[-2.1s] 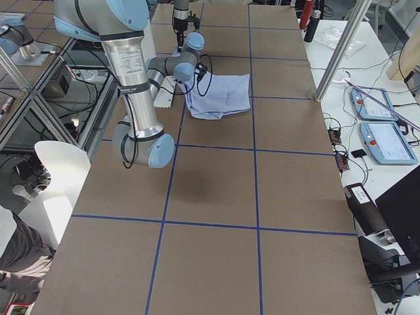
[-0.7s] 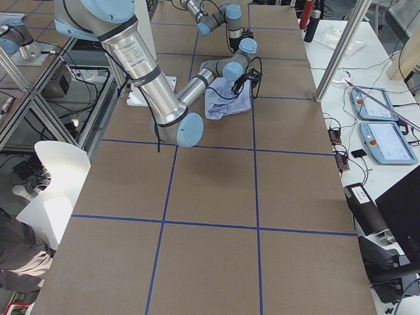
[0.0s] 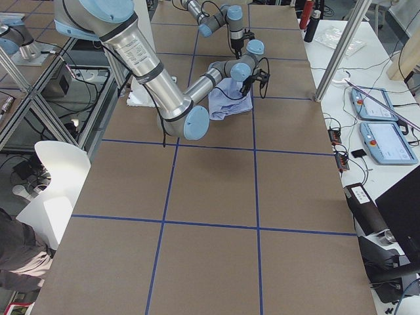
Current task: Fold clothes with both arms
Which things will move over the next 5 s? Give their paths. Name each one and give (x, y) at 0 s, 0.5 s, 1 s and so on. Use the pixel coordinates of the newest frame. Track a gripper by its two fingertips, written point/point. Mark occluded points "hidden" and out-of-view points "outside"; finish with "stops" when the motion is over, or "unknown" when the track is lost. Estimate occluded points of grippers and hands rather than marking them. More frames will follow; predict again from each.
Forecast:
robot's left gripper: (239, 66)/(239, 66) (239, 65)/(240, 68) (243, 56)/(246, 63) (248, 45)/(250, 52) (248, 43)/(250, 50) (248, 42)/(250, 49) (250, 39)/(253, 46) (249, 34)/(252, 41) (247, 20)/(247, 26) outside/(249, 5) outside
robot's right gripper: (244, 95)/(243, 95) (247, 94)/(245, 98) (248, 85)/(242, 96) (233, 85)/(230, 96) (232, 87)/(232, 97) (244, 89)/(245, 99) (263, 86)/(265, 96) (267, 82)/(268, 93) (268, 94)/(271, 106) (268, 132)/(276, 148) (252, 176)/(261, 195)

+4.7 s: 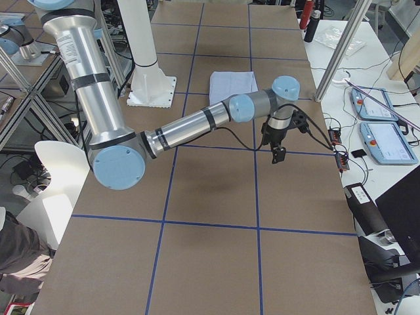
robot's right gripper: (264, 148)/(273, 165) (248, 182)/(257, 203) (243, 196)/(250, 217) (241, 198)/(247, 220) (237, 199)/(240, 221) (234, 202)/(235, 225) (234, 204)/(235, 228) (235, 204)/(235, 228) (236, 204)/(236, 227) stops

